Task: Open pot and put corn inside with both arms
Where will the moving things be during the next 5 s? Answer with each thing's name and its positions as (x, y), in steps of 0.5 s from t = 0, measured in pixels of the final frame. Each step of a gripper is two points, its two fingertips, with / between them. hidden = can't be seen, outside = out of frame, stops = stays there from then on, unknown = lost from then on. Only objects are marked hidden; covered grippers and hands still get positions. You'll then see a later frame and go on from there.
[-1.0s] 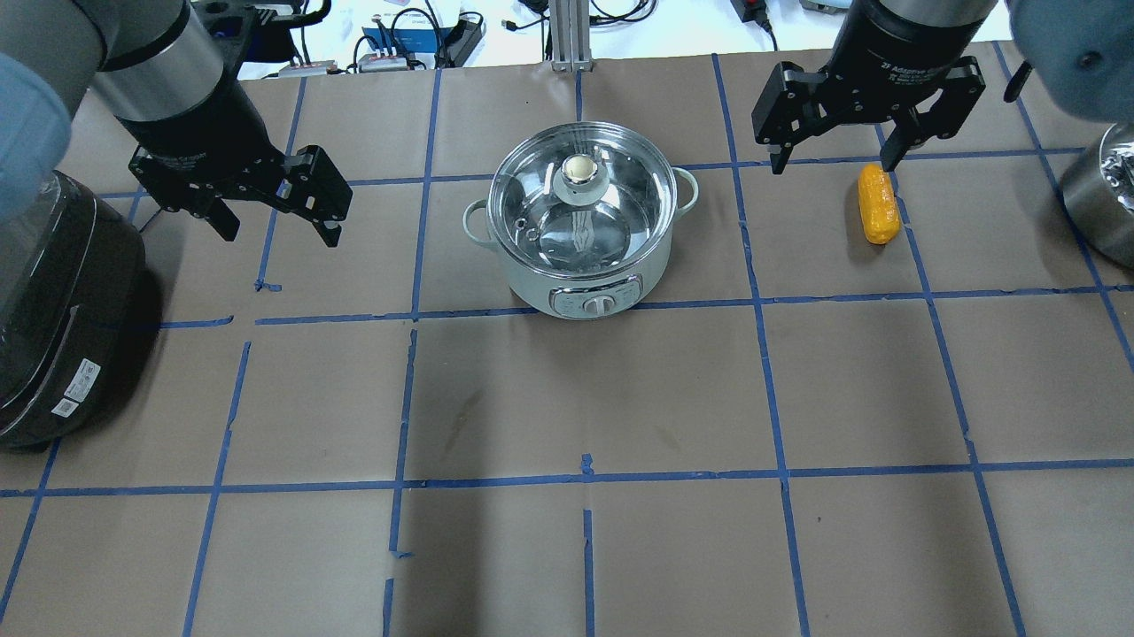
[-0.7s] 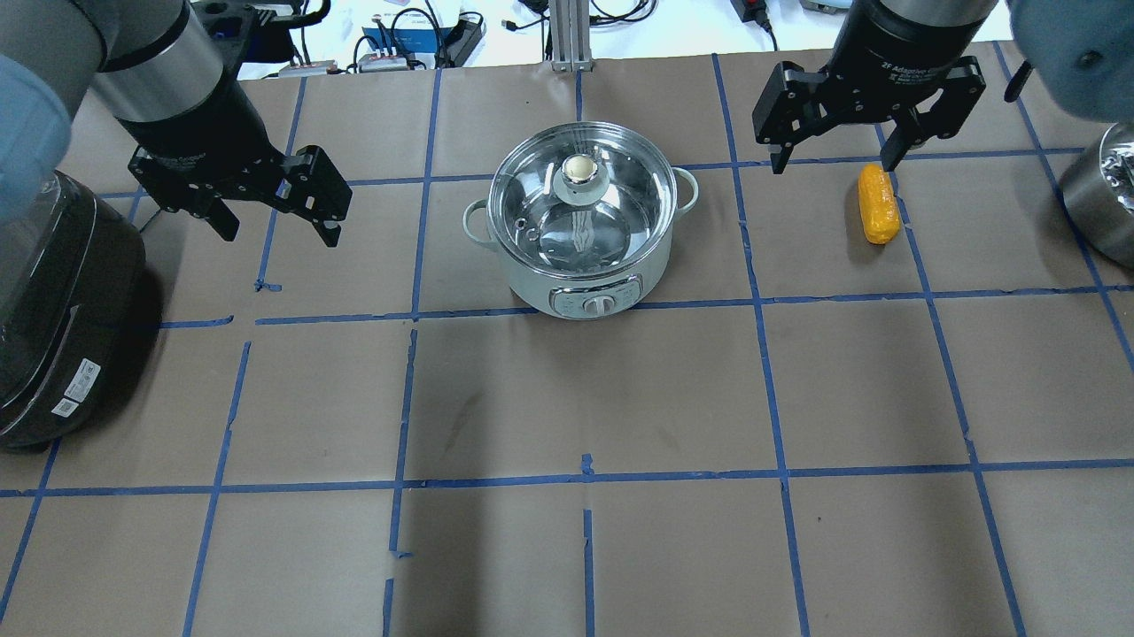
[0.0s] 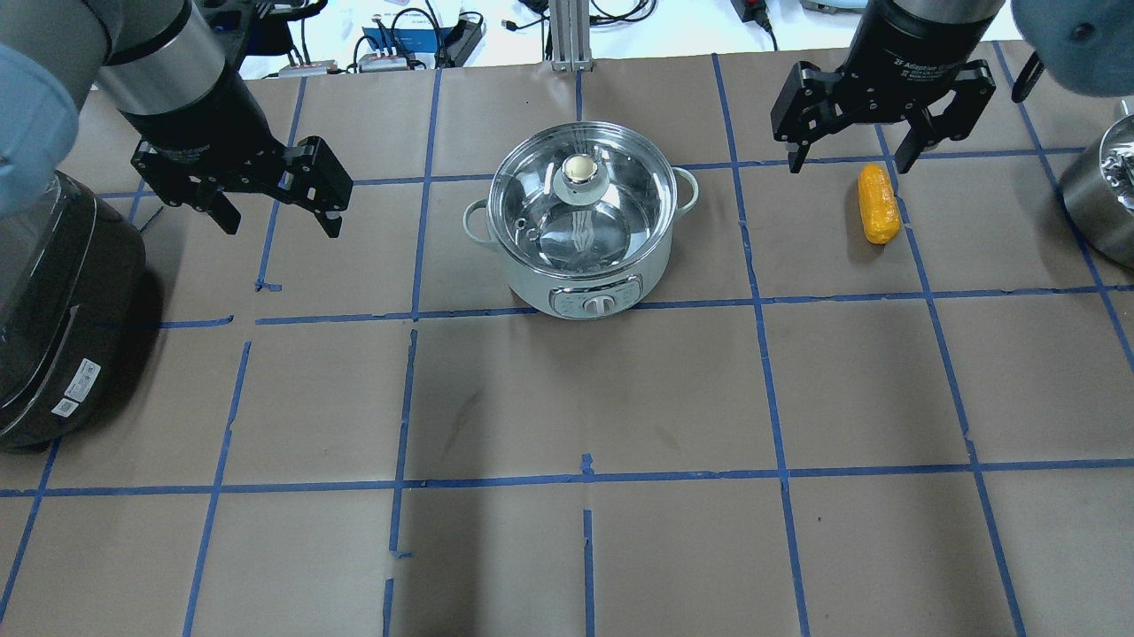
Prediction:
glass pot lid: (581, 195) (581, 195) (581, 195) (581, 195) (581, 195) (586, 195) (509, 149) (356, 134) (333, 188) (344, 226) (346, 232)
yellow corn cob: (877, 203) (877, 203) (877, 203) (877, 204) (879, 207) (895, 186) (816, 168) (657, 175) (579, 199) (578, 218) (579, 221)
robot's left gripper: (244, 224)/(336, 226) (357, 155)/(440, 149) (507, 136)/(580, 122) (542, 158)/(612, 141) (548, 180)/(611, 165) (568, 182)/(604, 173) (496, 114)/(536, 107) (314, 114)/(350, 113) (312, 172)/(344, 173) (322, 209)/(353, 210) (298, 202)/(357, 203)
robot's right gripper: (798, 165)/(895, 166) (831, 160)/(907, 164) (845, 174)/(905, 172) (854, 191)/(903, 188) (864, 203)/(888, 202) (874, 180)/(900, 179) (806, 152)/(835, 150) (628, 161)/(657, 162) (565, 193)/(591, 194) (566, 211)/(594, 212) (547, 182)/(613, 184)

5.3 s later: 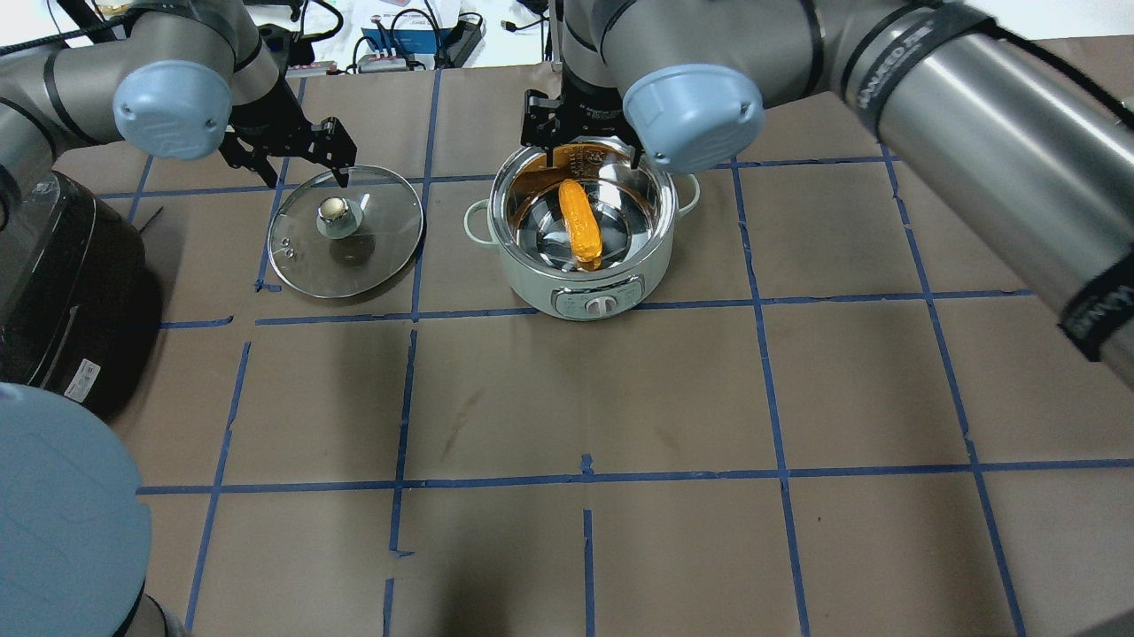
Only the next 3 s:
robot's left gripper: (279, 182)/(344, 182) (291, 165)/(370, 173) (282, 167)/(367, 179) (240, 169)/(330, 177) (210, 172)/(302, 175) stops
robot's right gripper: (557, 159)/(633, 161) (644, 197)/(739, 197) (727, 215)/(827, 216) (744, 209)/(847, 208) (748, 195)/(850, 192) stops

